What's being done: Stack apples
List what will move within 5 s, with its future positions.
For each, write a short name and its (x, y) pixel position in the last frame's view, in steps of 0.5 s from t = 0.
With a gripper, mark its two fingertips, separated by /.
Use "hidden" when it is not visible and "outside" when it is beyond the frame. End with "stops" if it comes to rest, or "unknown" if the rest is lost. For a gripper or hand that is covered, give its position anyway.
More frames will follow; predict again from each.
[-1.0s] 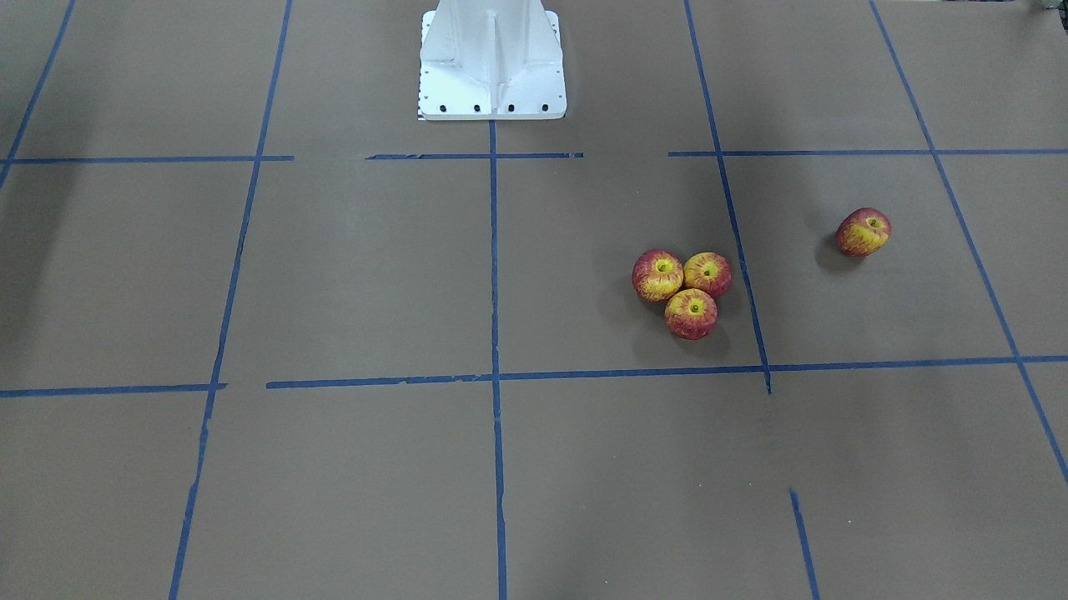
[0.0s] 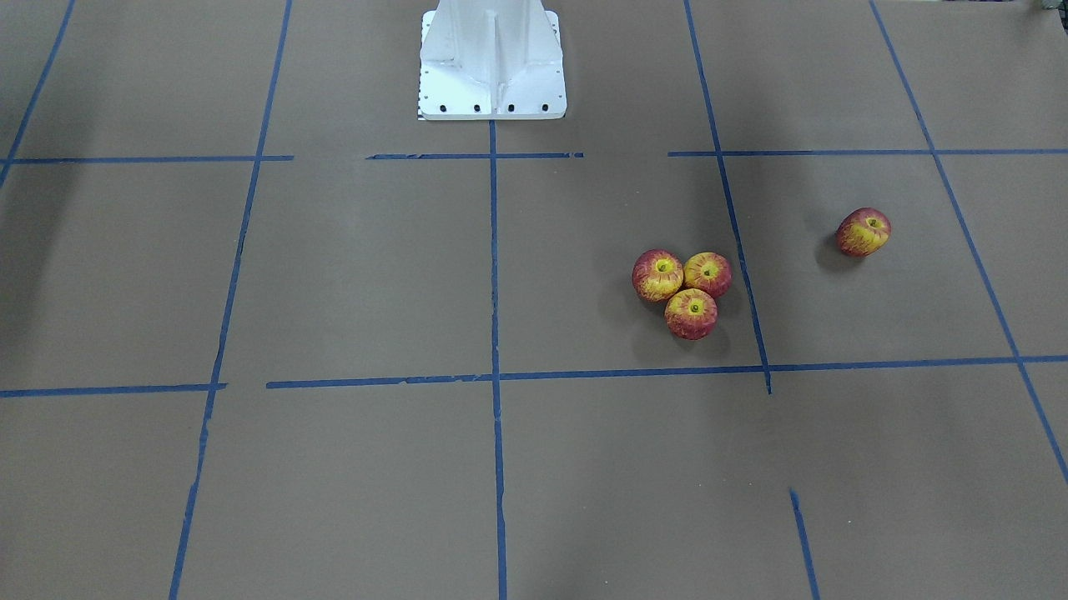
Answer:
red-yellow apple: (863, 232) (863, 232) (863, 232) (863, 232) (862, 232) (859, 233) (856, 233) (805, 242) (749, 251) (694, 260) (697, 267)
robot's left gripper: outside outside/(1016, 194) (959, 213)/(903, 207) (916, 225)/(864, 221) (897, 233)/(846, 228) (886, 241)/(837, 235) (868, 246)/(829, 239) (816, 231)/(774, 224) (725, 248)/(682, 247) (708, 266)/(664, 266) (716, 277)/(671, 277)

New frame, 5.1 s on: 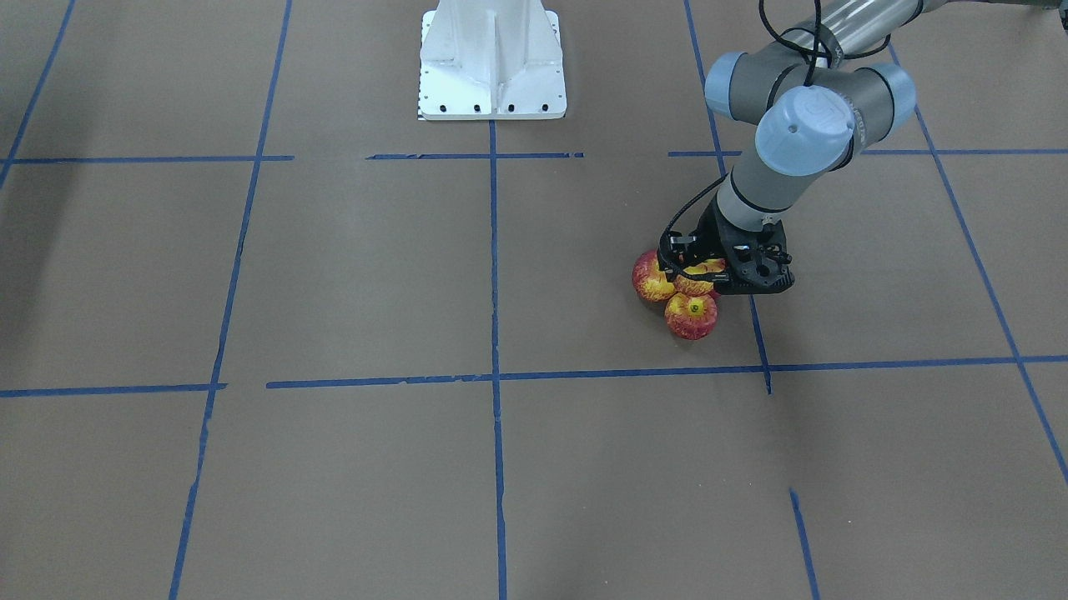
robot's left gripper: (716, 277)/(671, 278) (715, 278)/(671, 279) (720, 276)/(667, 277) (725, 270)/(667, 270) (810, 249)/(743, 246) (999, 230)/(924, 220) outside outside outside stops

